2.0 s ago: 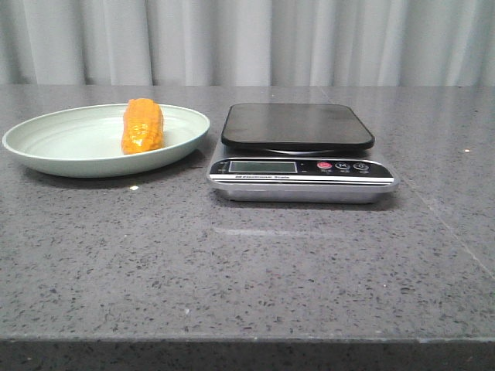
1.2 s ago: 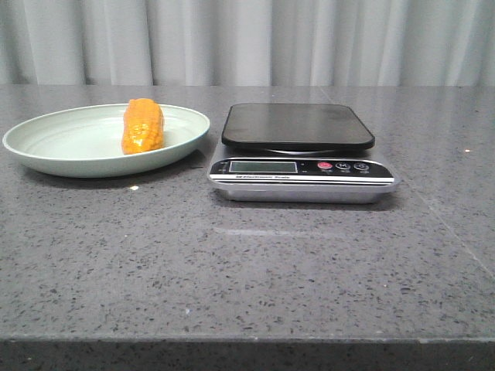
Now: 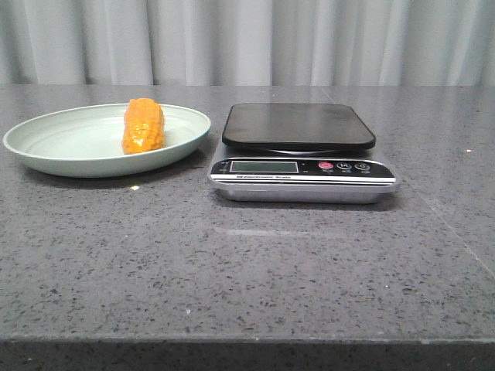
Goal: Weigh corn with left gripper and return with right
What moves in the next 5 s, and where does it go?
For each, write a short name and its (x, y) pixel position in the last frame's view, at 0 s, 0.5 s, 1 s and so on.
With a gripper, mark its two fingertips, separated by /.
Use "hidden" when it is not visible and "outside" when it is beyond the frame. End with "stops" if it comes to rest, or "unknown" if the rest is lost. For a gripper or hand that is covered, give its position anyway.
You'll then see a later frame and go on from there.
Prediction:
orange corn cob: (143, 126) (143, 126) (143, 126) (143, 126) (143, 126) (144, 125) (203, 87) (259, 55) (291, 97) (294, 98) (297, 99)
left gripper: outside outside outside (148, 49)/(223, 34) (121, 89)/(203, 81) (96, 127)/(185, 125) (168, 96)/(237, 91) (237, 71)/(288, 64) (267, 110)/(318, 108) outside outside

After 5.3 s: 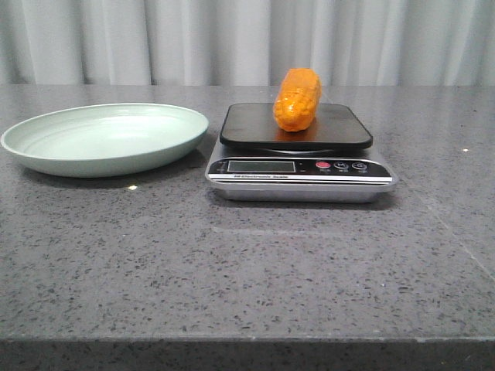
orange corn cob: (299, 100) (299, 100) (299, 100) (299, 100) (299, 100) (299, 100) (299, 100) (299, 100) (290, 98) (277, 96) (259, 92)
right gripper: outside outside outside outside outside outside outside (241, 62)/(314, 66) (240, 72)/(308, 78) (239, 87)/(300, 96) (232, 99)/(286, 111)

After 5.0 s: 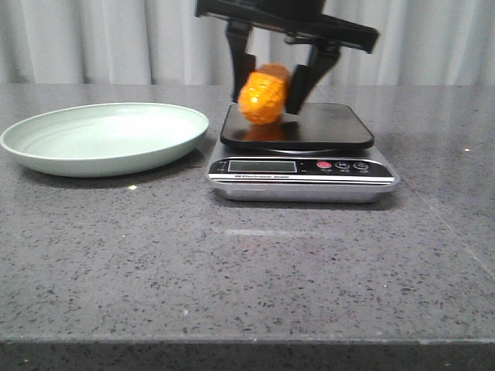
orange corn cob: (265, 94) (156, 90) (135, 121) (135, 124) stops
right gripper: (238, 101)/(292, 113) (127, 97)/(185, 106) outside outside outside outside outside outside outside outside outside

